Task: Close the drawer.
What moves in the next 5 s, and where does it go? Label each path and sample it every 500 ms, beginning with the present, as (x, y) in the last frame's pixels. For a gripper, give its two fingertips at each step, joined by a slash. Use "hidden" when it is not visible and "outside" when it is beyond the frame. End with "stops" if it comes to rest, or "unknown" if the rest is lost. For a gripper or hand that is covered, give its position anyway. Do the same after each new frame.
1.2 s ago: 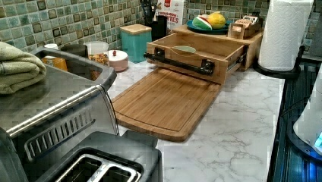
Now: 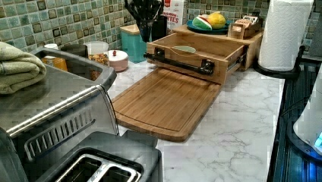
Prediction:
wooden drawer with black handle: (195, 56) (195, 56) (195, 56) (195, 56) (195, 56) (197, 55) (200, 53) (206, 50) (212, 47) (214, 45) (214, 45)
black robot gripper: (144, 41)/(147, 42) (144, 62)/(147, 63) (143, 74)/(146, 75) (143, 71)/(146, 72) (150, 70)/(153, 71) (162, 69)/(165, 70) (172, 67)/(175, 68) (180, 61)/(183, 62) (191, 55)/(194, 56) (196, 52)/(199, 52) (196, 52)/(199, 52)

